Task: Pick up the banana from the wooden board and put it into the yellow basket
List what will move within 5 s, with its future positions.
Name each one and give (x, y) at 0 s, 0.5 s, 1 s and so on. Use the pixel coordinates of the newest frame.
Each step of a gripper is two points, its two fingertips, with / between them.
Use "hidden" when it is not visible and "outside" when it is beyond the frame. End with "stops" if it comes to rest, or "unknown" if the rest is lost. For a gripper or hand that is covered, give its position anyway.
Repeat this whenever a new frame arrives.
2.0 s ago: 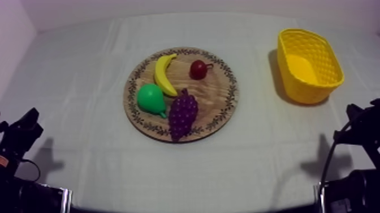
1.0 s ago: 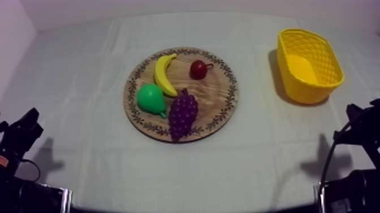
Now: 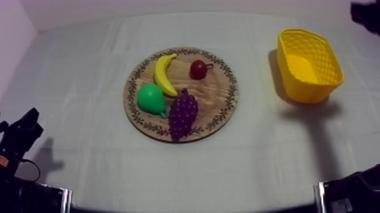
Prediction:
robot's right gripper: (352, 15)/(352, 15) outside (177, 43)/(178, 43) (155, 59)/(156, 59) (158, 63)/(159, 63) (166, 59)/(167, 59) (145, 68)/(183, 60) (145, 59)/(186, 52) (146, 73)/(183, 65) (146, 79)/(181, 70) (149, 79)/(180, 71)

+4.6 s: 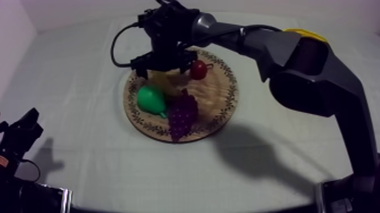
yellow banana: (163, 75) (164, 76) (165, 76) (165, 66) (189, 46) (247, 30) (306, 15) (309, 32) (309, 46) (305, 56) (298, 62)
robot's right gripper: (146, 79)/(181, 70) (150, 78)/(178, 71) (157, 79)/(170, 75) (153, 71)/(166, 67) (163, 32)/(179, 29) outside (294, 13)/(308, 15) (303, 32)/(316, 34) (299, 44)/(311, 46) (294, 54)/(307, 55) (291, 57)/(308, 59)

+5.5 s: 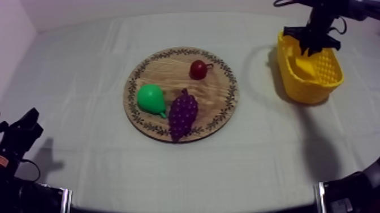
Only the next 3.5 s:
robot's right gripper: (299, 54)/(305, 54) (313, 30)/(314, 30) (329, 35)/(329, 35) (330, 98)/(330, 98) (339, 113)/(340, 113) (342, 112)/(342, 112) (342, 108)/(343, 108) (342, 108)/(343, 108)

